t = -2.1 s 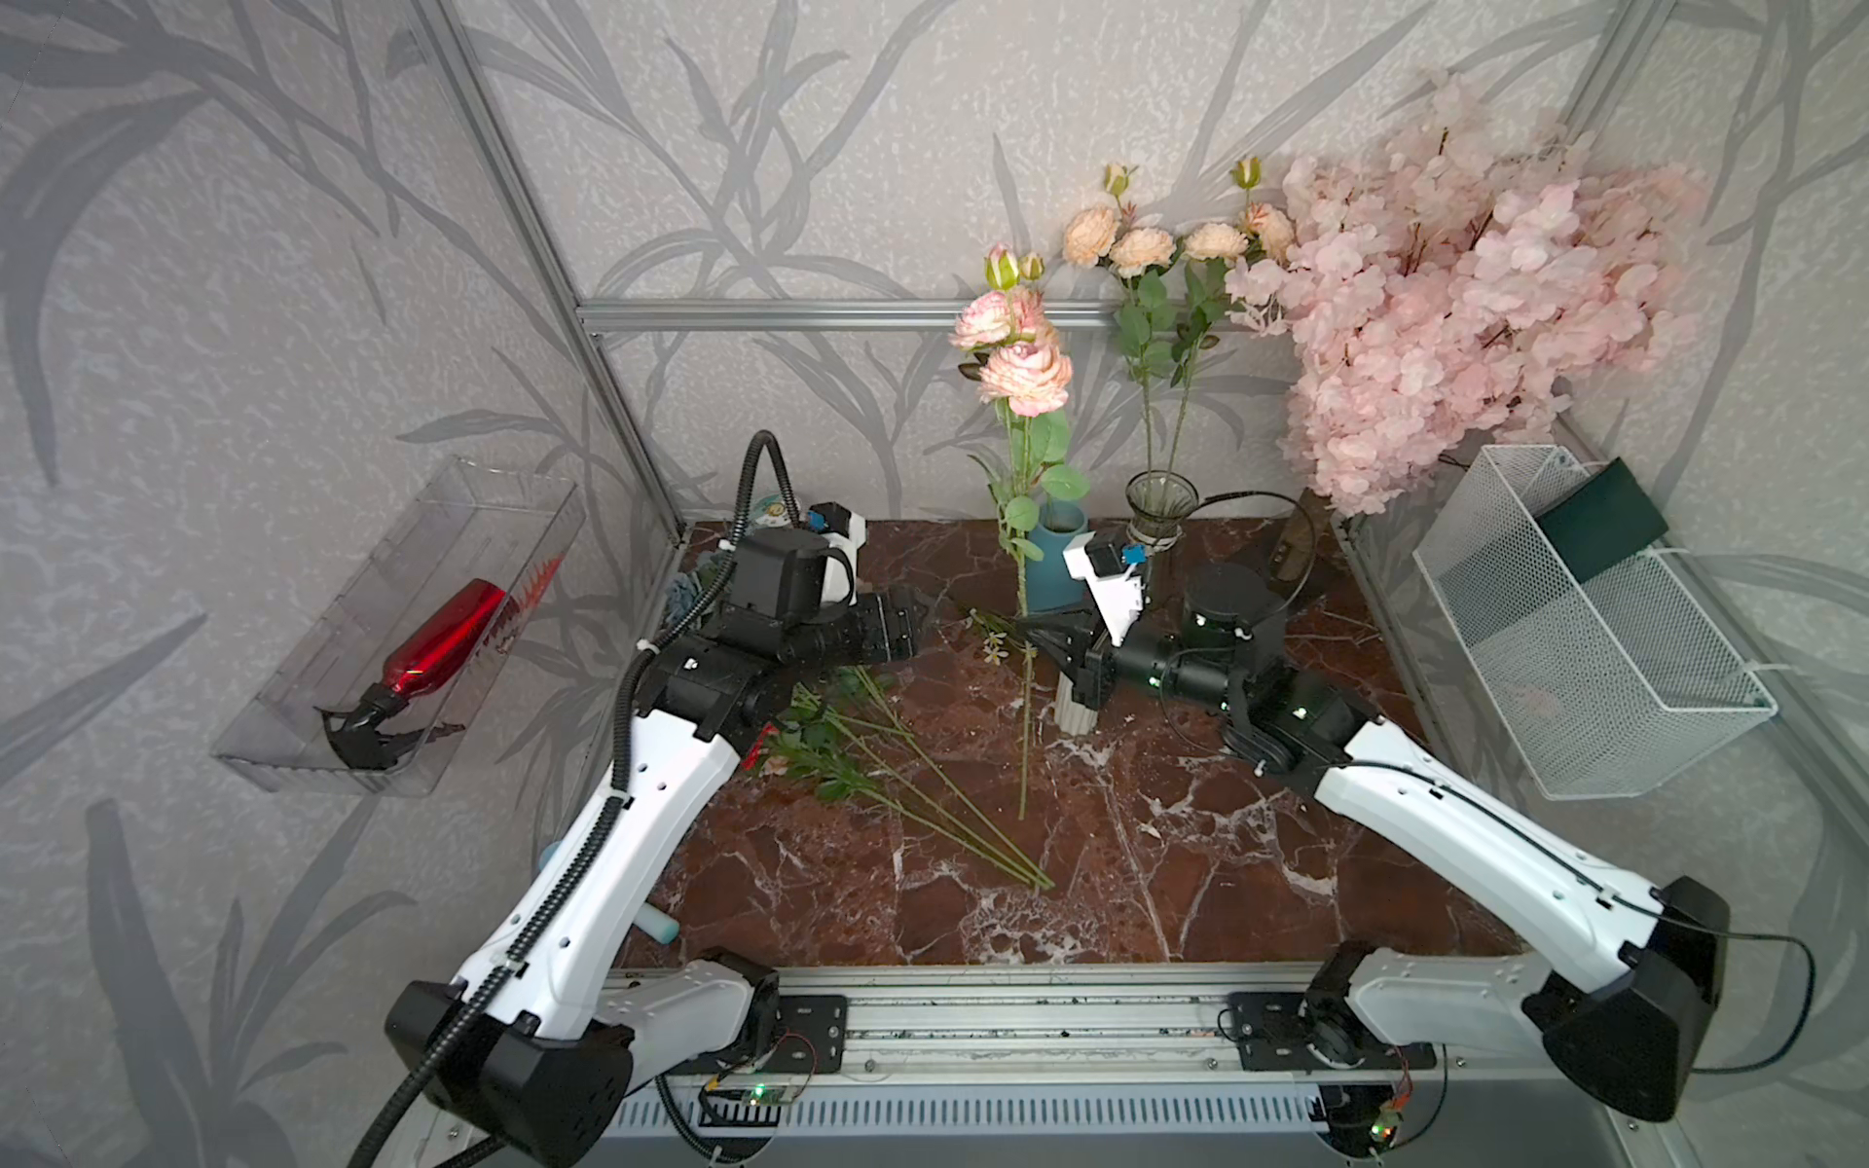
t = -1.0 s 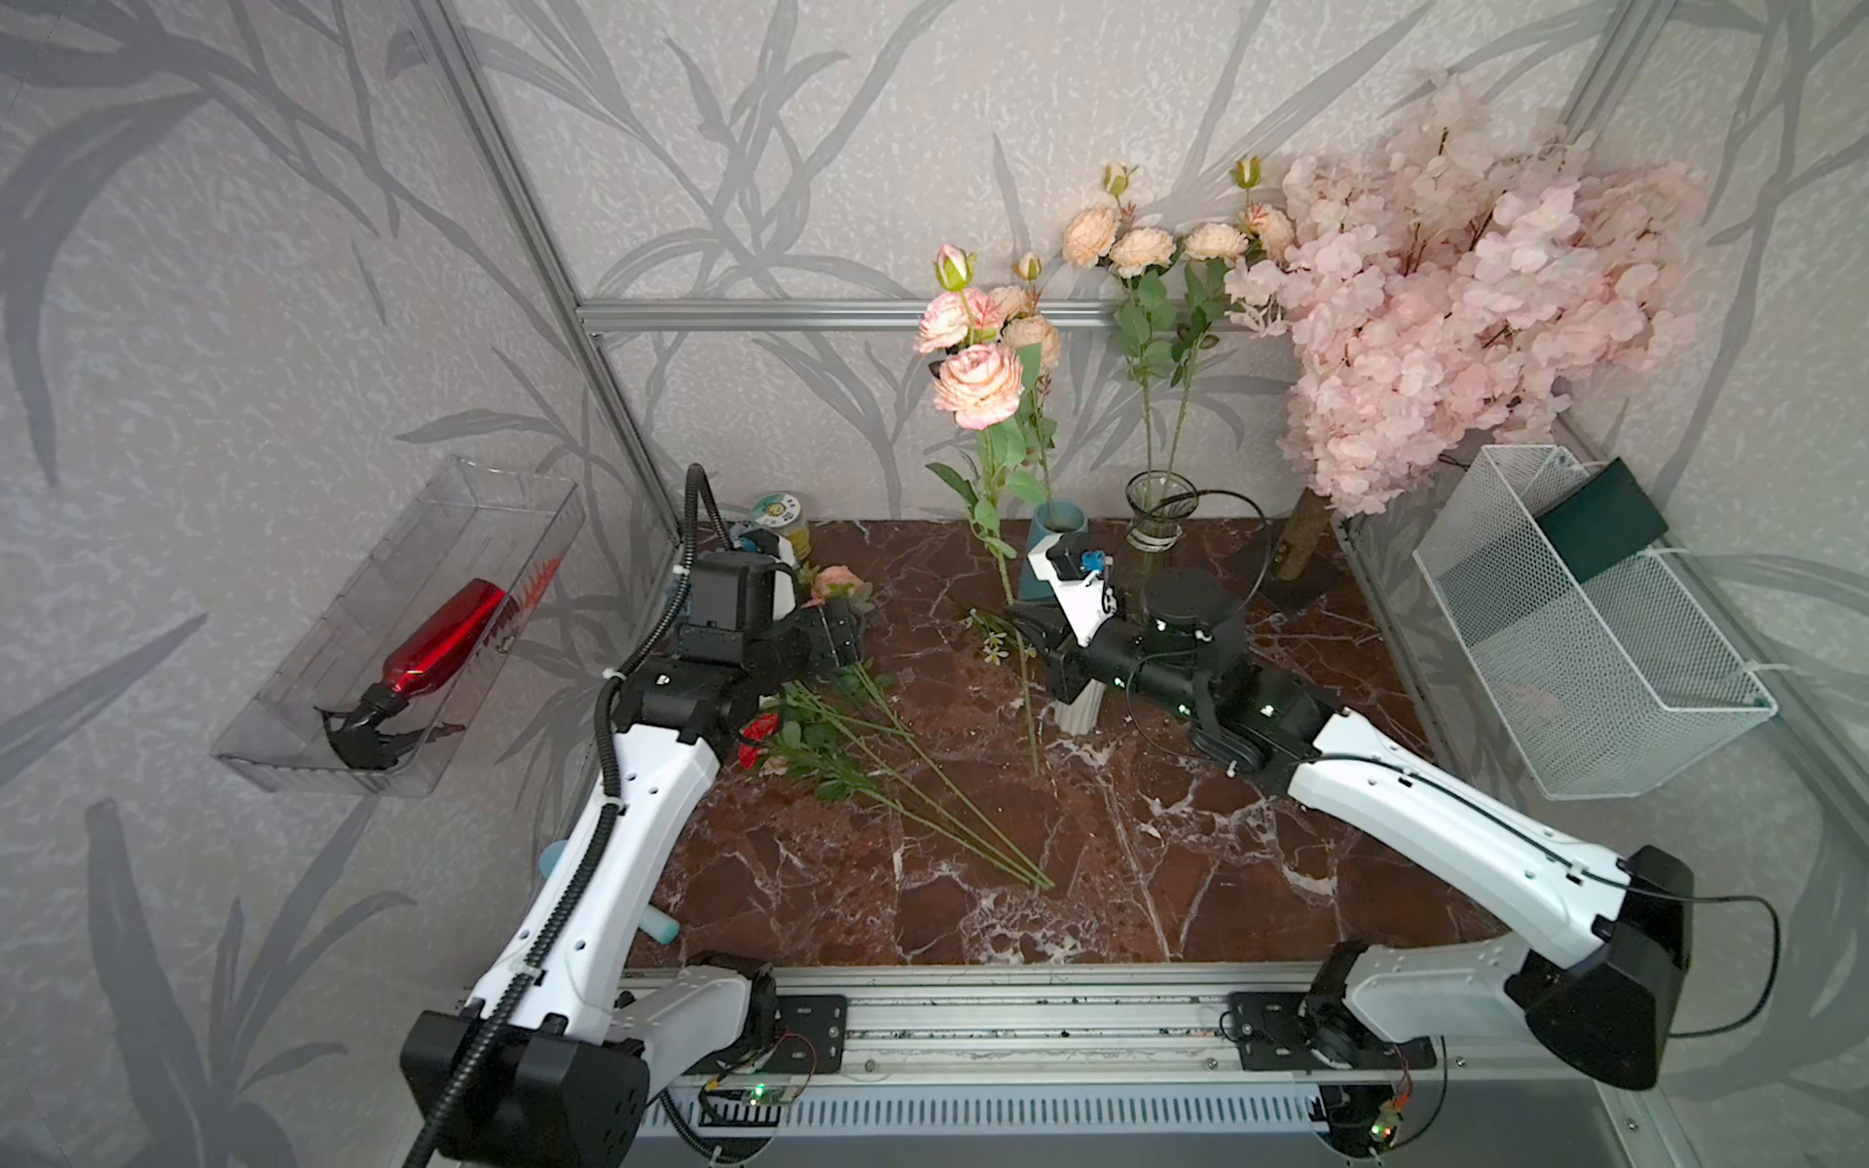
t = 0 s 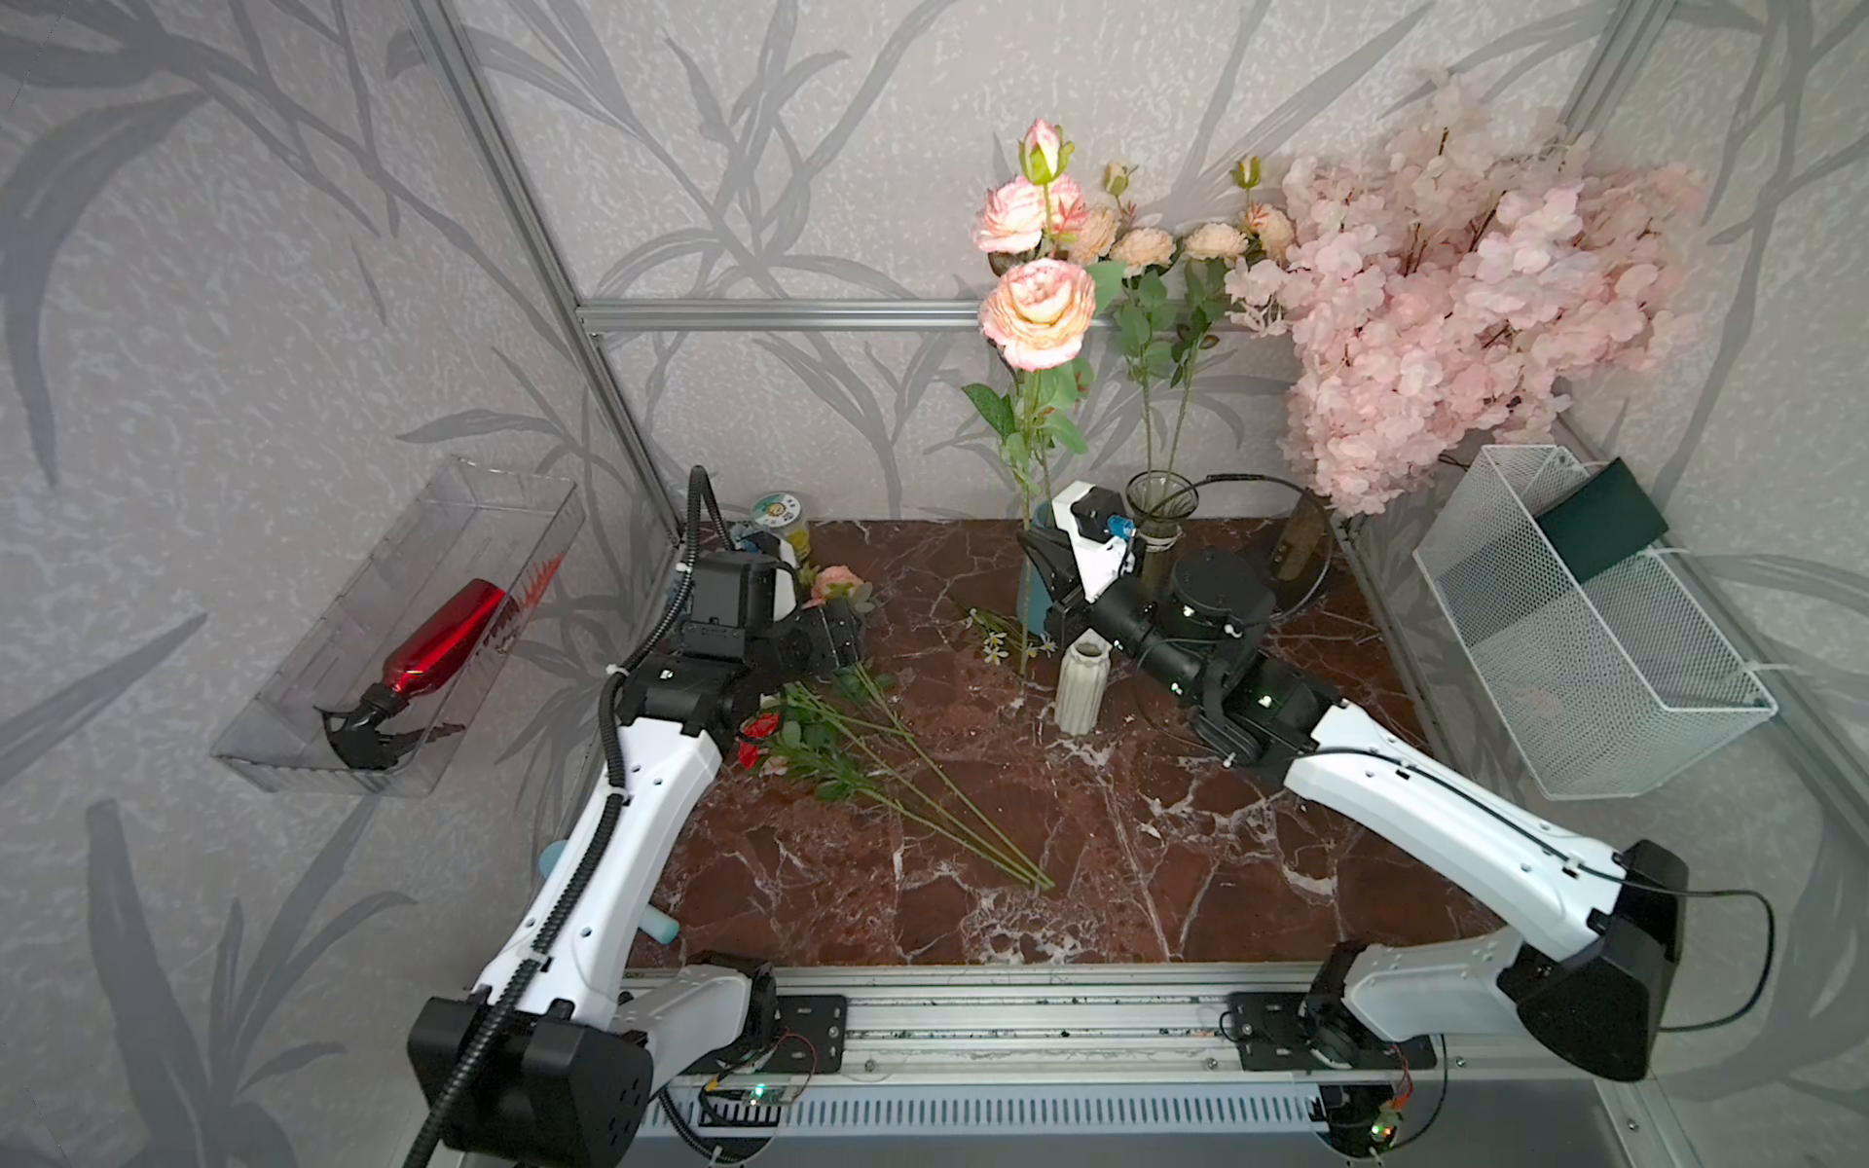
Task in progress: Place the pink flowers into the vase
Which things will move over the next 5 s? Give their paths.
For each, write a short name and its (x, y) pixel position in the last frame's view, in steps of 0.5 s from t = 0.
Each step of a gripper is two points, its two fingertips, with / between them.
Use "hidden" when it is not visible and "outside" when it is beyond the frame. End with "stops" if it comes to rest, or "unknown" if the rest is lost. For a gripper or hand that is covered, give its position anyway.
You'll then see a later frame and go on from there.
pale pink rose stem: (1031, 388) (1019, 339) (1031, 301) (1039, 308) (1038, 315) (1044, 320) (1041, 331) (1055, 282) (1051, 236) stops
right gripper: (1019, 540)/(1028, 531) (1016, 496)/(1025, 488) (1022, 470)/(1031, 461) (1034, 486)/(1043, 477) (1038, 490)/(1047, 481) (1041, 489)/(1050, 480) (1040, 487)/(1048, 478) (1047, 443)/(1056, 435) (1043, 397)/(1052, 391) stops

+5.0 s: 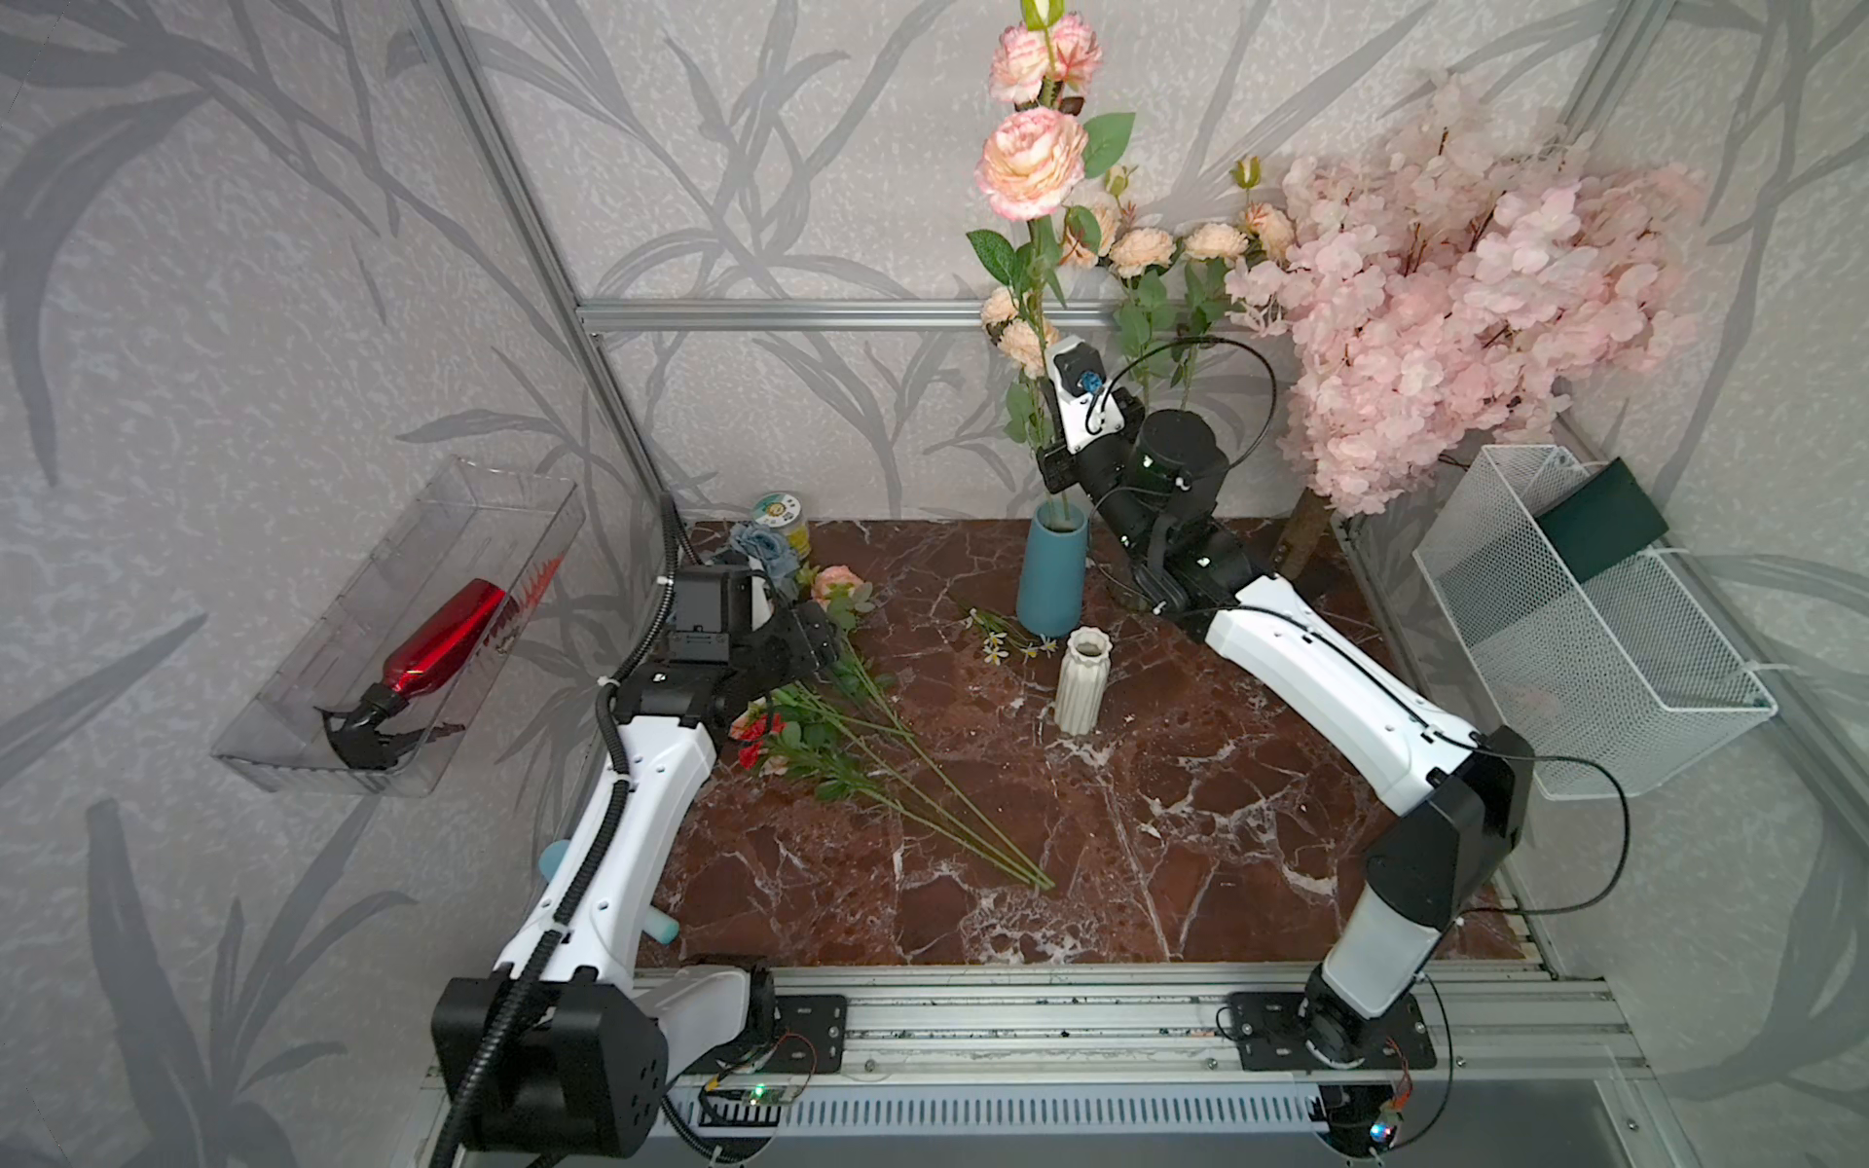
pale pink rose stem: (1040, 242) (1036, 276) (1034, 327) (1041, 336) (1030, 348) (1013, 375) (993, 391) (988, 402) (978, 413) (971, 422) (959, 432)
left gripper: (841, 637)/(821, 616) (841, 637)/(821, 616) (841, 637)/(821, 616) (841, 637)/(821, 616) (841, 637)/(821, 616) (841, 637)/(821, 616) (841, 637)/(821, 616) (841, 637)/(821, 616) (860, 657)/(831, 656) (885, 683)/(845, 706) (899, 671)/(858, 697)
right gripper: (1040, 388)/(1048, 383) (1043, 413)/(1052, 407) (1046, 447)/(1054, 441) (1048, 450)/(1056, 444) (1043, 455)/(1052, 449) (1037, 476)/(1052, 467) (1031, 493)/(1060, 479) (1039, 509)/(1073, 492) (1053, 568)/(1088, 550) (1067, 639)/(1102, 621) (1068, 682)/(1101, 661)

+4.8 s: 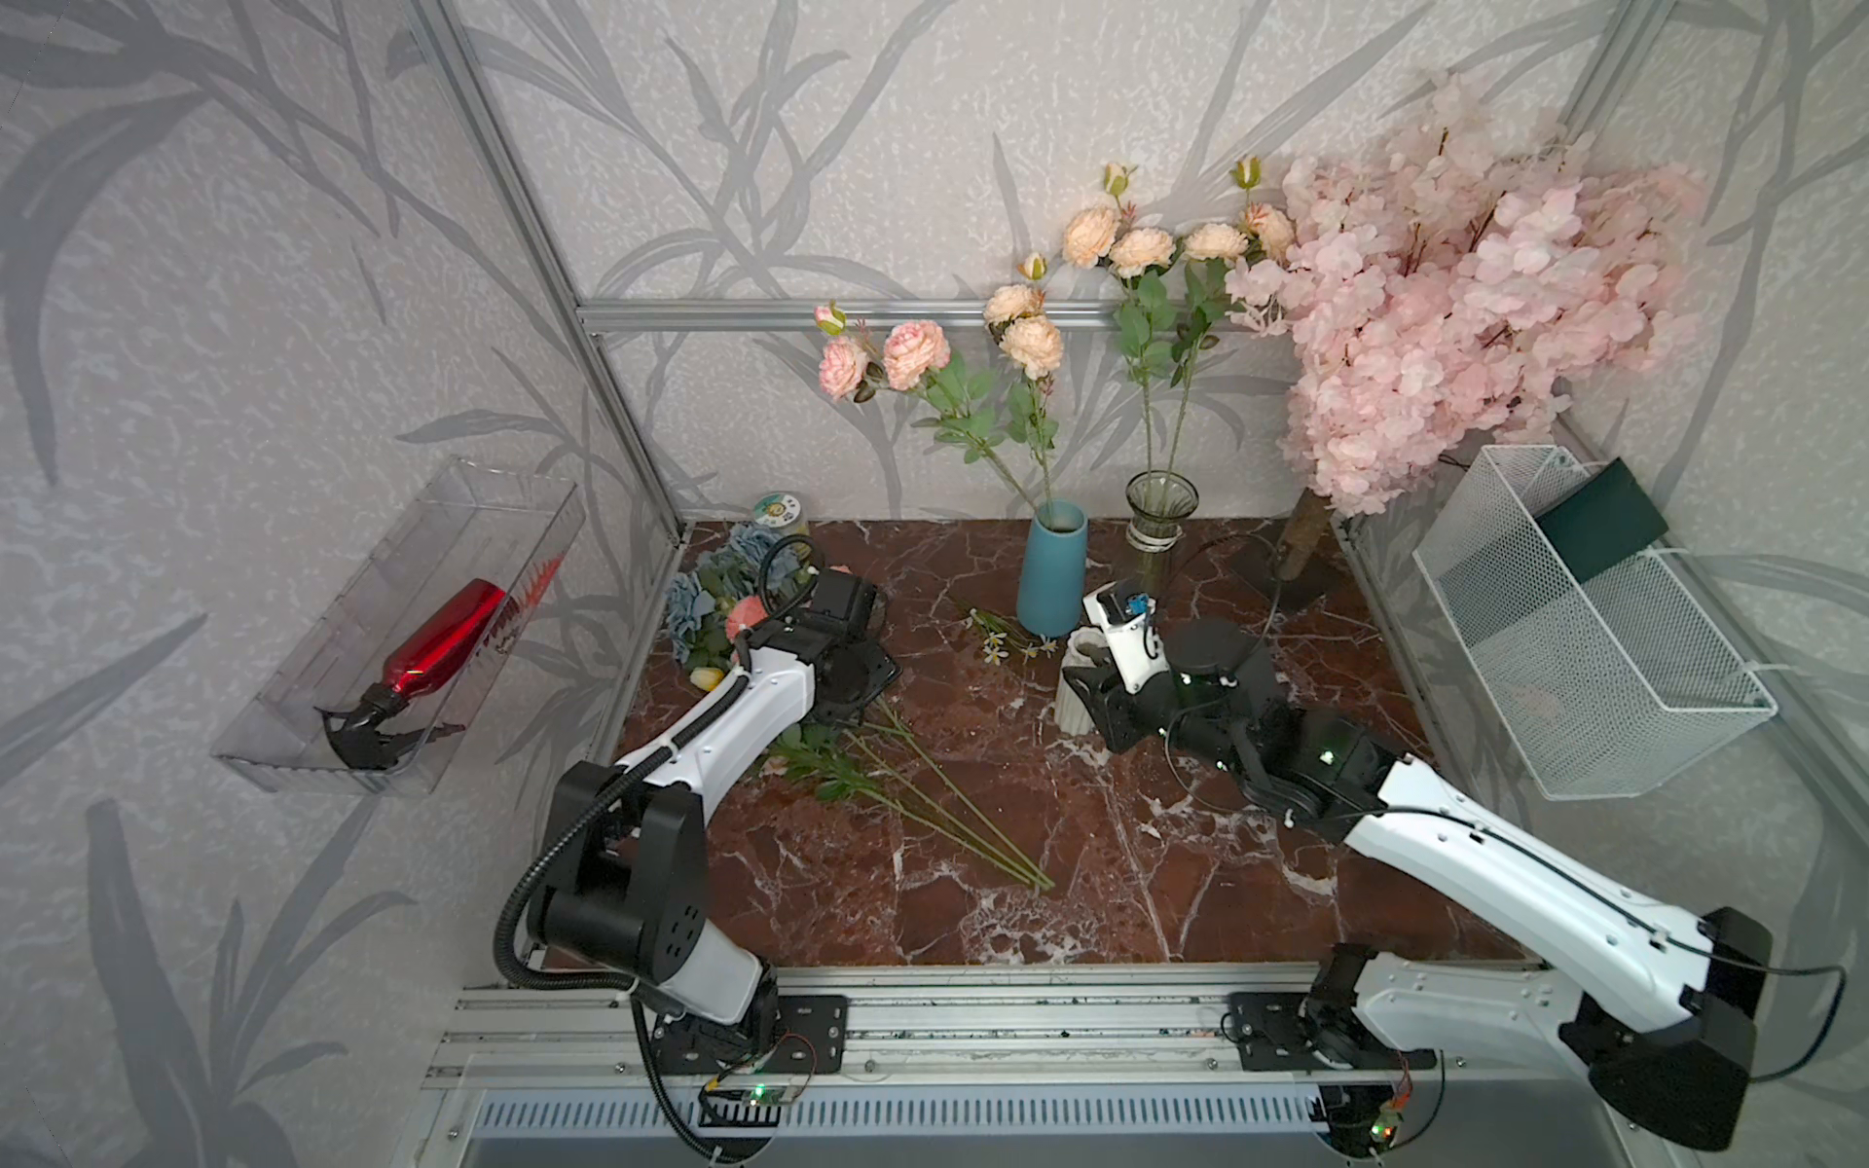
coral pink rose stem: (888, 695) (888, 695) (888, 695) (888, 695) (888, 695) (892, 690) (894, 675) (879, 651) (829, 634) (829, 613) (861, 586)
left gripper: (897, 677)/(856, 704) (902, 663)/(861, 689) (900, 666)/(856, 695) (900, 669)/(856, 698) (885, 680)/(867, 695) (883, 681)/(871, 690) (887, 666)/(875, 675) (882, 639)/(870, 645) (835, 648)/(823, 651) (841, 639)/(829, 637) (870, 605)/(861, 598)
right gripper: (1063, 677)/(1095, 657) (1075, 686)/(1107, 666) (1078, 689)/(1110, 669) (1078, 689)/(1110, 669) (1078, 689)/(1110, 669) (1078, 689)/(1110, 669) (1077, 690)/(1108, 670) (1072, 695)/(1101, 675) (1046, 712)/(1069, 689) (1008, 718)/(1028, 692) (973, 709)/(989, 682)

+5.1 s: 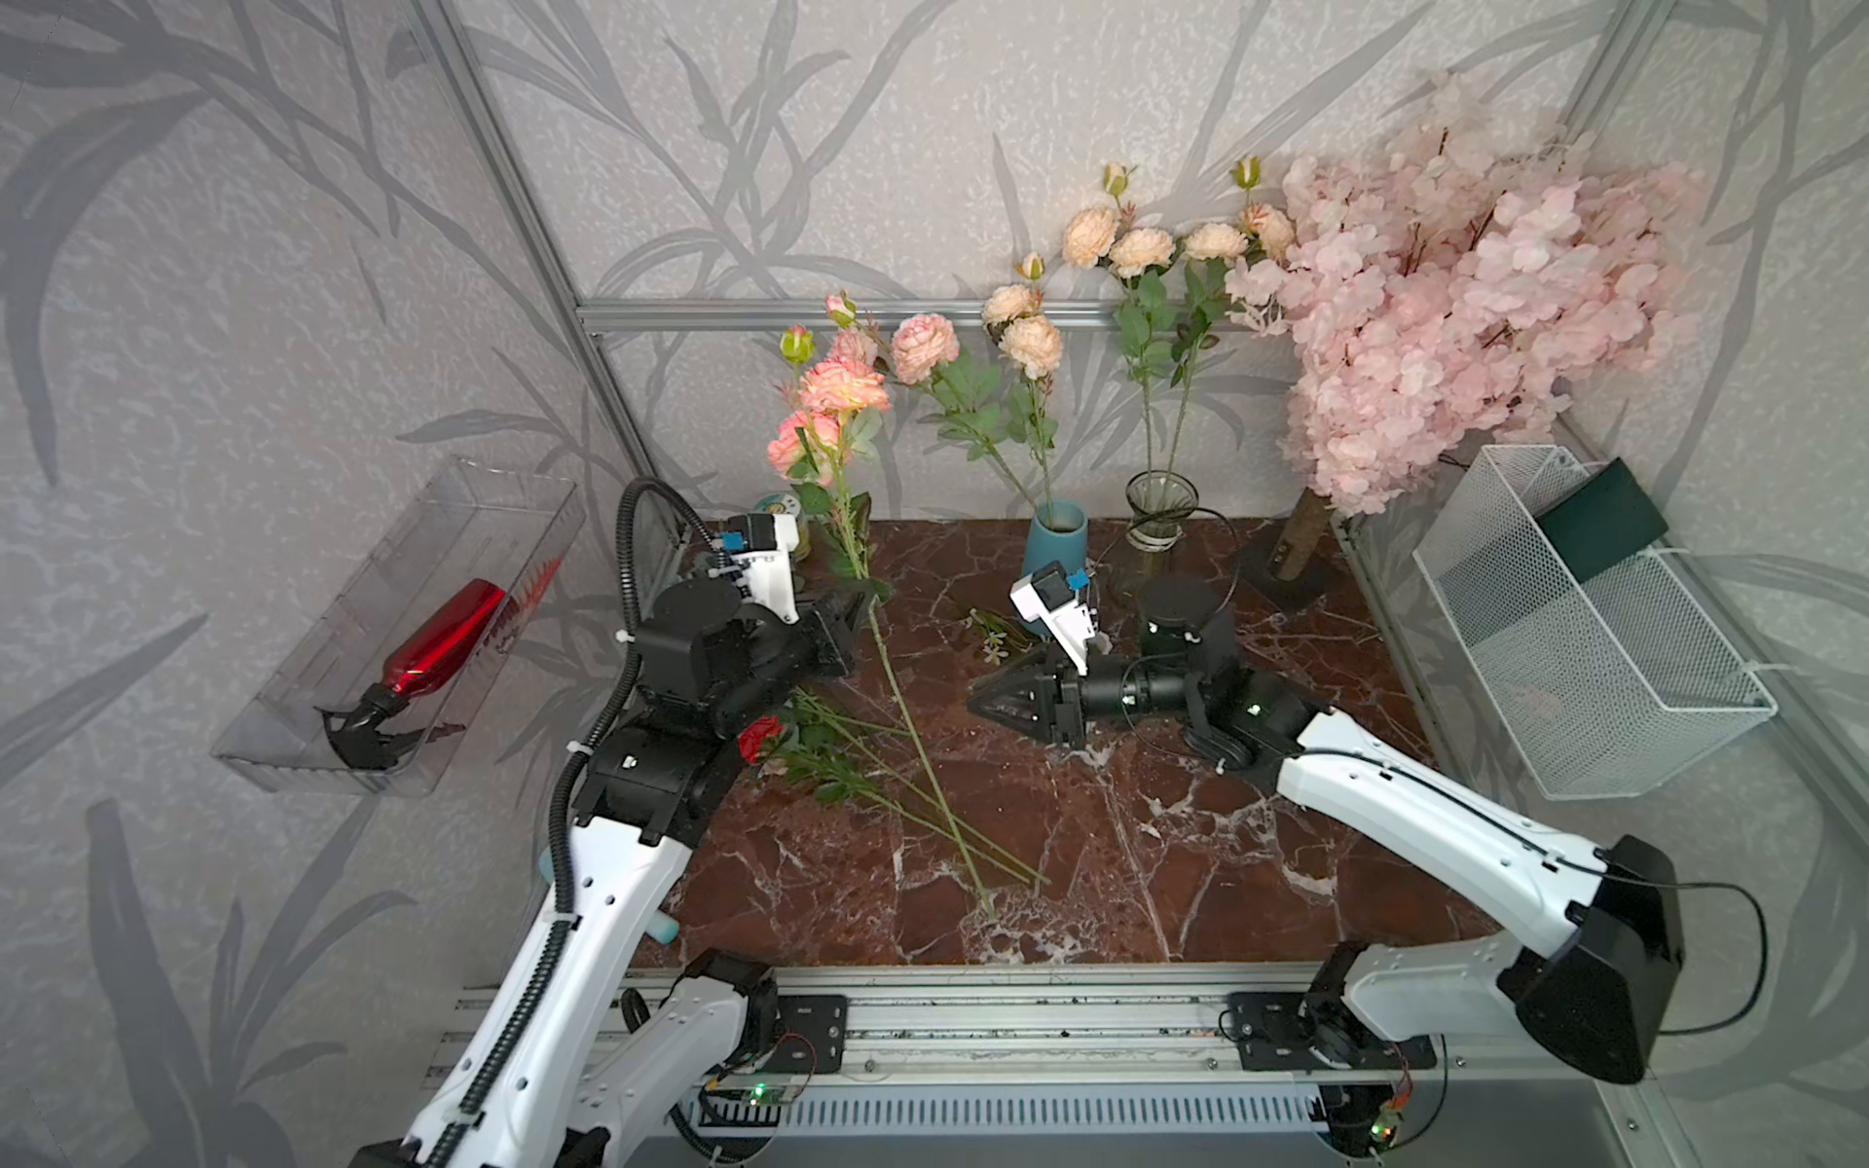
coral pink rose stem: (867, 581) (890, 571) (906, 575) (908, 575) (909, 576) (911, 580) (911, 579) (915, 579) (923, 580) stops
left gripper: (876, 599)/(867, 590) (897, 579)/(888, 570) (915, 580)/(906, 571) (917, 575)/(908, 566) (917, 576)/(909, 567) (919, 580)/(911, 571) (922, 579)/(913, 570) (926, 579)/(917, 570) (933, 580)/(924, 571) stops
right gripper: (967, 707)/(981, 680) (951, 690)/(963, 667) (939, 665)/(950, 642) (930, 663)/(942, 640) (927, 666)/(939, 642) (936, 666)/(947, 642) (937, 662)/(949, 639) (934, 656)/(946, 633) (934, 648)/(946, 626) stops

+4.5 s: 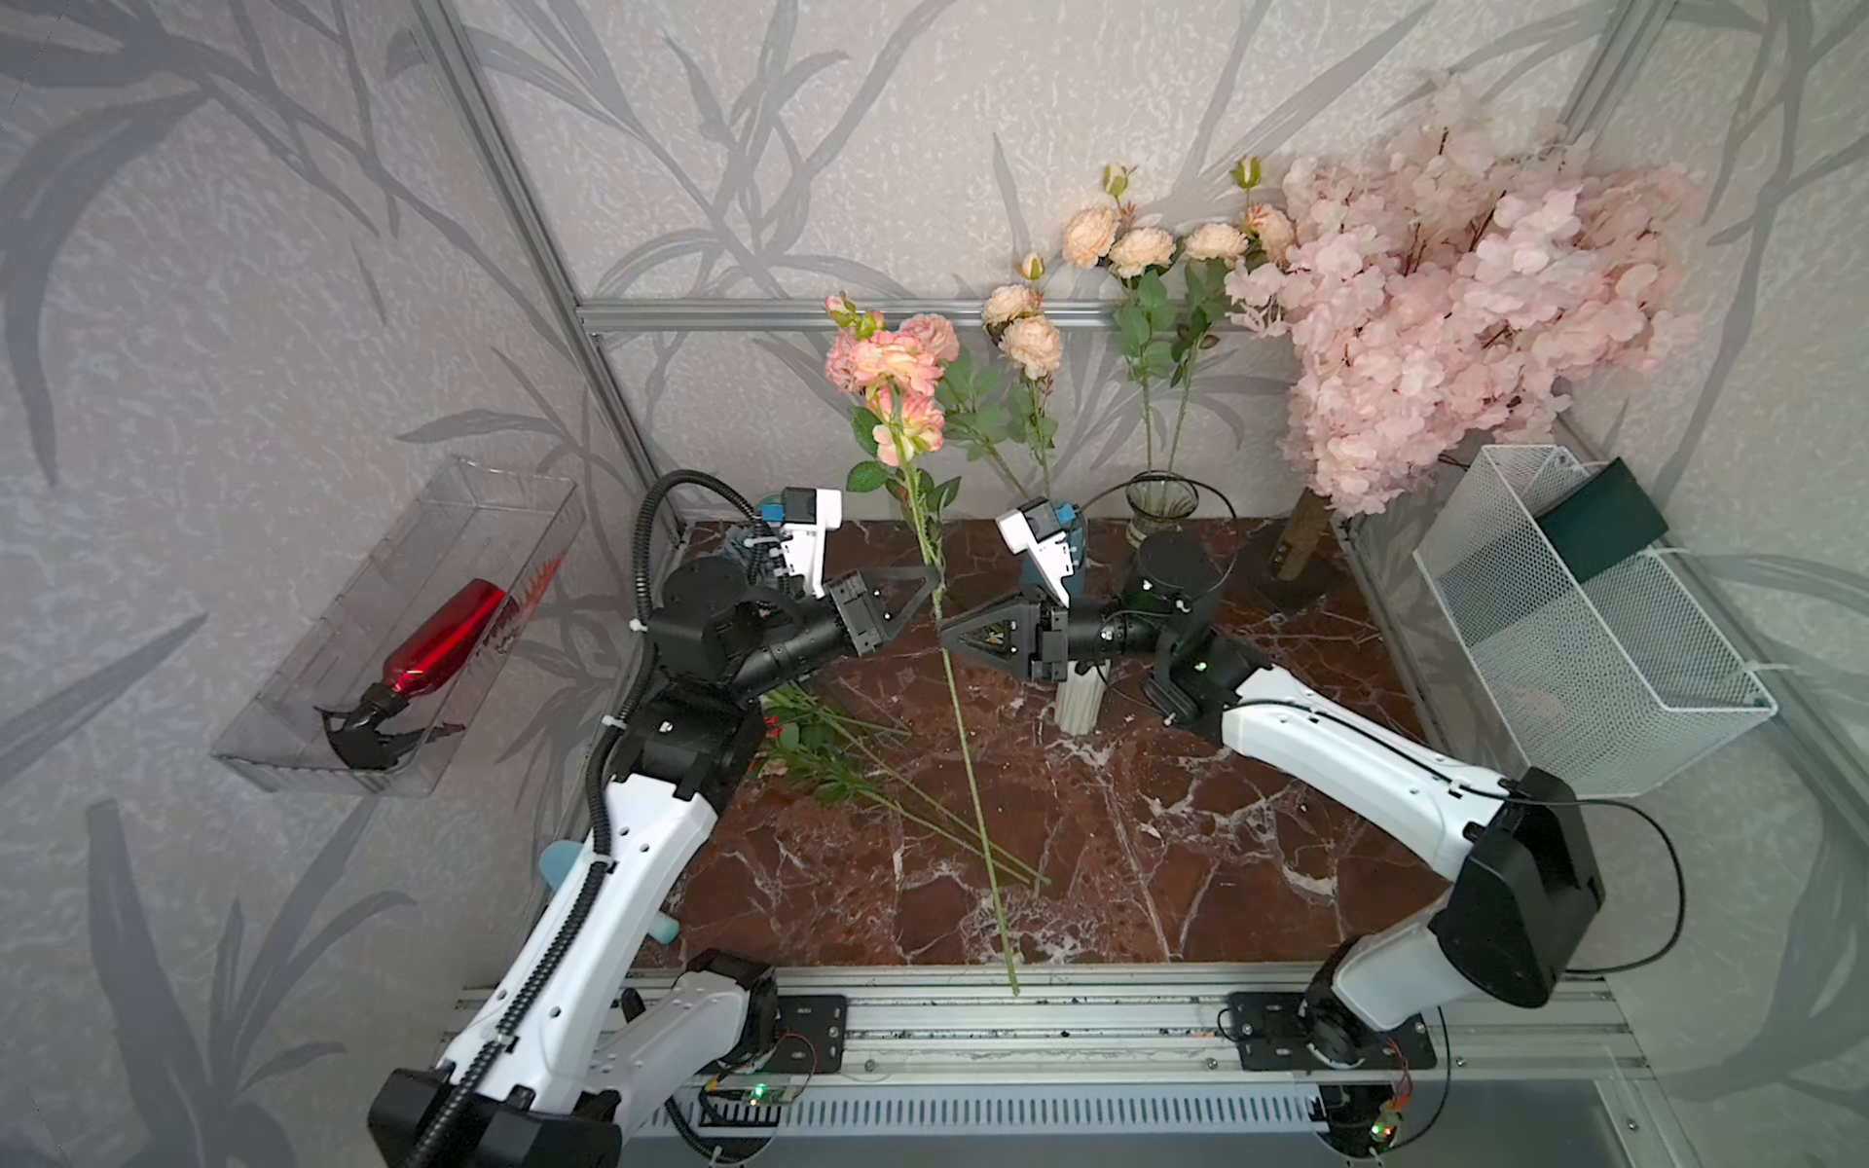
coral pink rose stem: (932, 581) (934, 584) (936, 587) (937, 590) (937, 589) (934, 587) (934, 587) (935, 581) (939, 582) (957, 552) (975, 485)
left gripper: (940, 581)/(932, 572) (942, 585)/(934, 576) (944, 589)/(936, 581) (946, 592)/(937, 583) (945, 593)/(936, 580) (940, 604)/(929, 575) (940, 604)/(929, 575) (940, 605)/(928, 576) (932, 610)/(921, 581) (898, 610)/(883, 584) (844, 648)/(823, 625)
right gripper: (934, 639)/(946, 619) (936, 641)/(947, 619) (937, 642)/(948, 619) (939, 639)/(951, 616) (947, 626)/(958, 603) (946, 622)/(958, 598) (935, 634)/(946, 611) (940, 637)/(943, 628) (945, 644)/(948, 635) (966, 619)/(969, 611) (984, 578)/(990, 569)

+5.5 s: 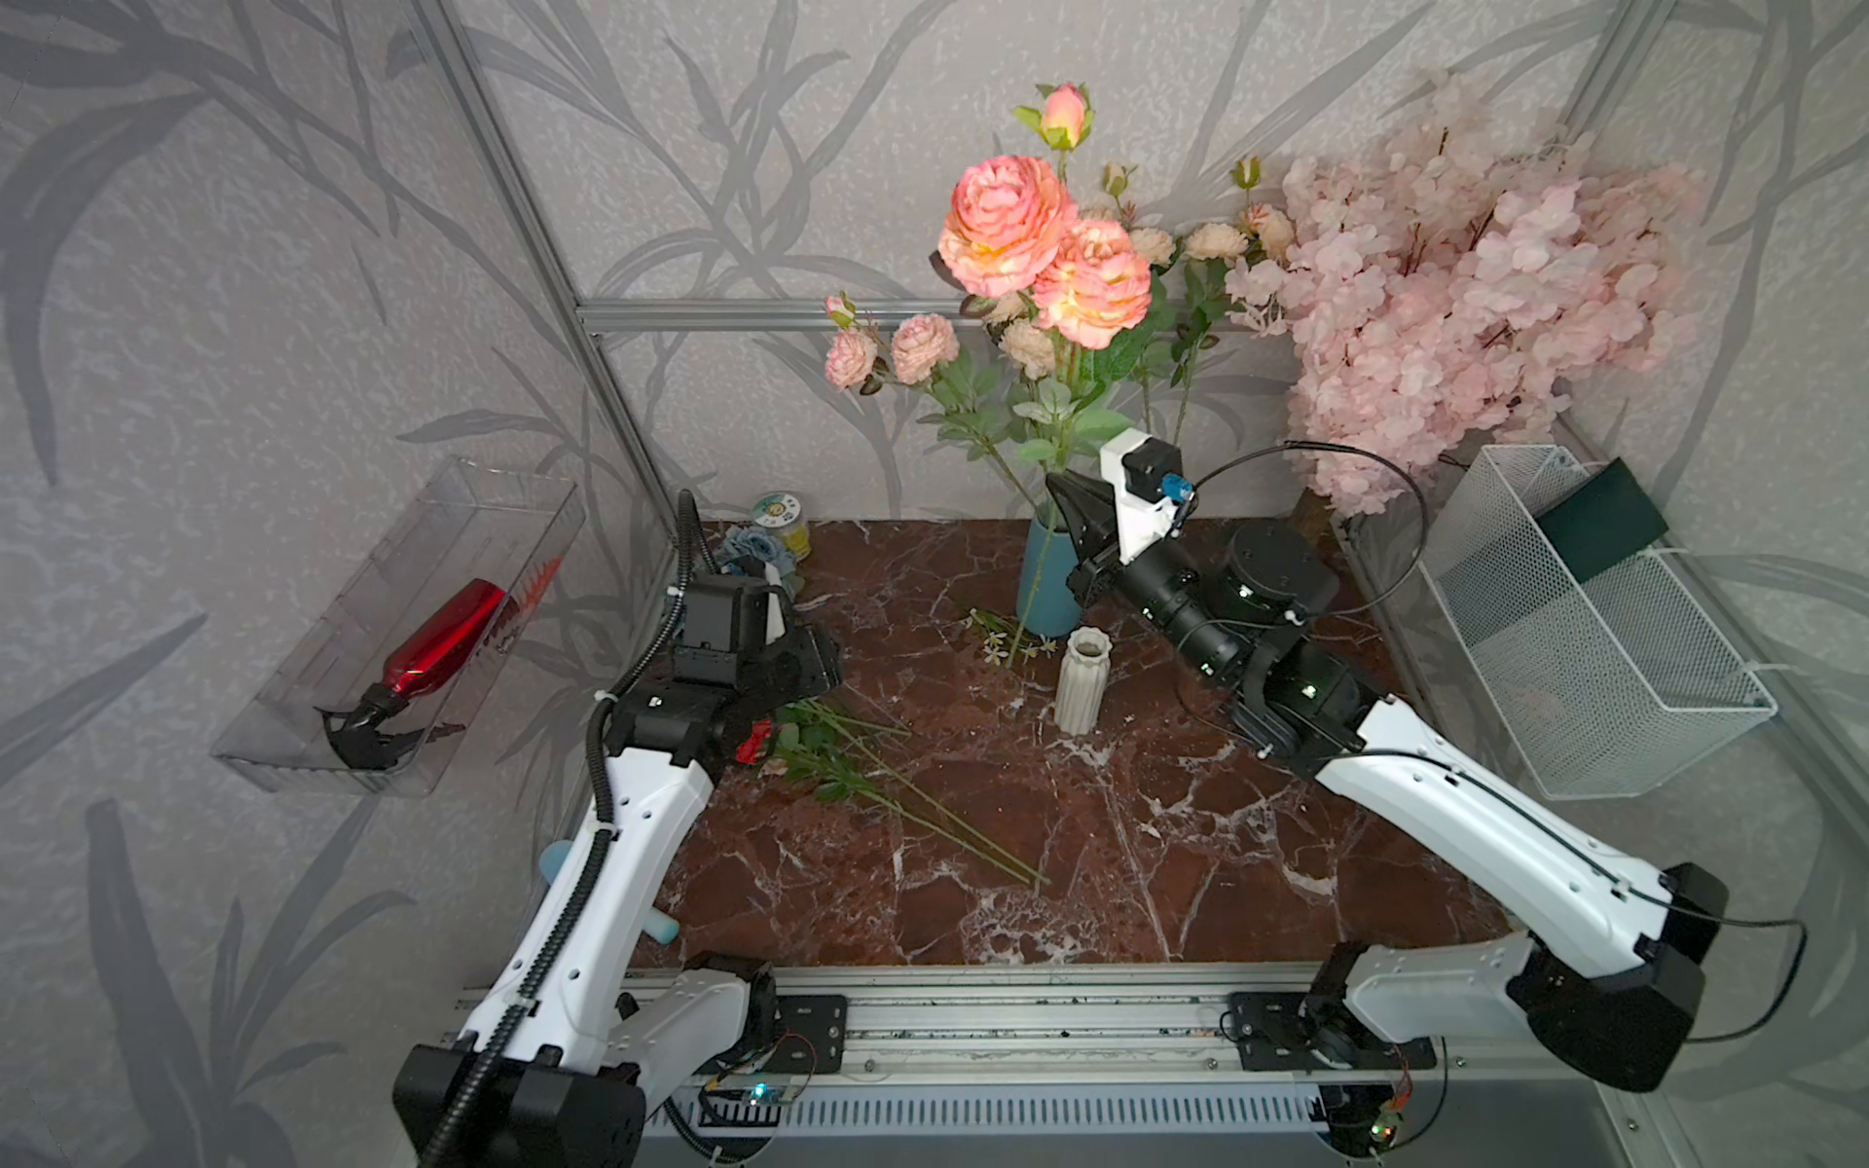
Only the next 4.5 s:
coral pink rose stem: (1054, 347) (1092, 304) (1028, 266) (1050, 238) (1091, 241) (1100, 291) (1093, 336) (1086, 365) (1080, 380) (1080, 380)
right gripper: (1046, 482)/(1054, 473) (1080, 438)/(1089, 429) (1057, 397)/(1066, 388) (1067, 369)/(1076, 360) (1095, 353)/(1104, 347) (1095, 379)/(1104, 373) (1085, 410)/(1094, 405) (1078, 432)/(1086, 426) (1072, 447)/(1080, 441) (1069, 447)/(1083, 441)

